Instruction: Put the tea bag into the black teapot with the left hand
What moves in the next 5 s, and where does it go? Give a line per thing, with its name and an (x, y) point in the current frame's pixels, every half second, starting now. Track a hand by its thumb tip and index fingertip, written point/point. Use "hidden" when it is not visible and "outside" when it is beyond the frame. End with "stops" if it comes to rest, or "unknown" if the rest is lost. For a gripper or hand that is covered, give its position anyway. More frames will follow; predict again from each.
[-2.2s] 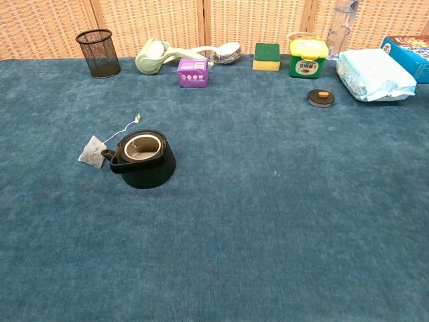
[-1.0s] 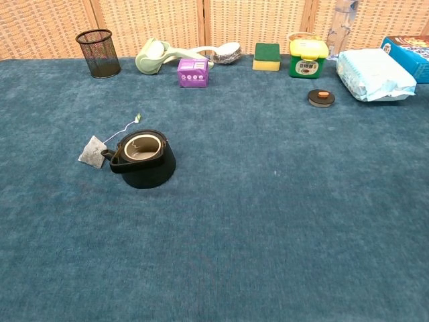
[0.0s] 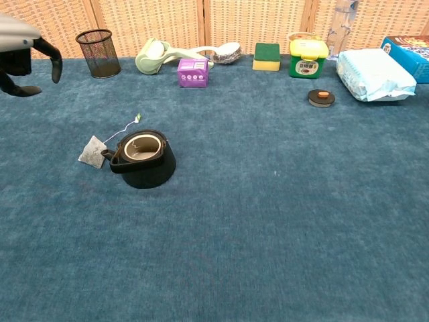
white tea bag: (93, 152) (93, 152) (93, 152) (93, 152) (93, 152) (93, 152) (93, 152) (93, 152) (93, 152) (98, 150) (143, 119)
left robot hand: (39, 90)/(56, 81) (86, 99)/(97, 91) (110, 105)/(119, 96) (128, 111)/(134, 105) (134, 115)/(140, 110) (138, 119)/(143, 113) (137, 119)/(139, 117) (136, 120)/(136, 118) (136, 111)/(135, 109) (134, 81)/(133, 79) (133, 46)/(132, 44)

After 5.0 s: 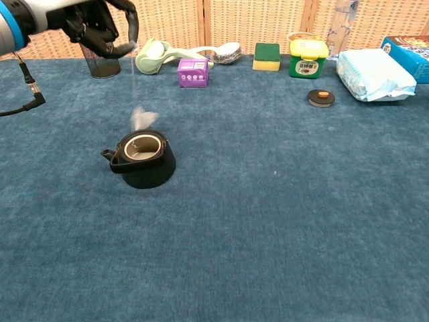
white tea bag: (143, 119) (174, 140) (150, 125) (139, 134) (139, 152) stops
left robot hand: (133, 46)/(132, 44) (131, 23)/(131, 19) (115, 27)/(115, 23) (104, 44)/(105, 40) (105, 80)/(106, 76) (84, 96)/(85, 92) (48, 130)/(51, 124) (37, 136)/(76, 102) (22, 105)/(74, 93) (52, 107)/(103, 115) (91, 133)/(130, 143)

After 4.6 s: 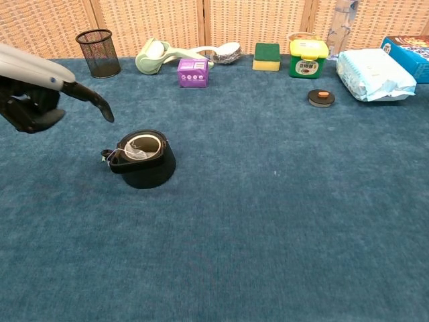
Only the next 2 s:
left robot hand: (64, 112)/(112, 121) (97, 138)/(135, 148) (105, 141)/(140, 151) (106, 119)/(143, 116) (55, 83)/(91, 50)

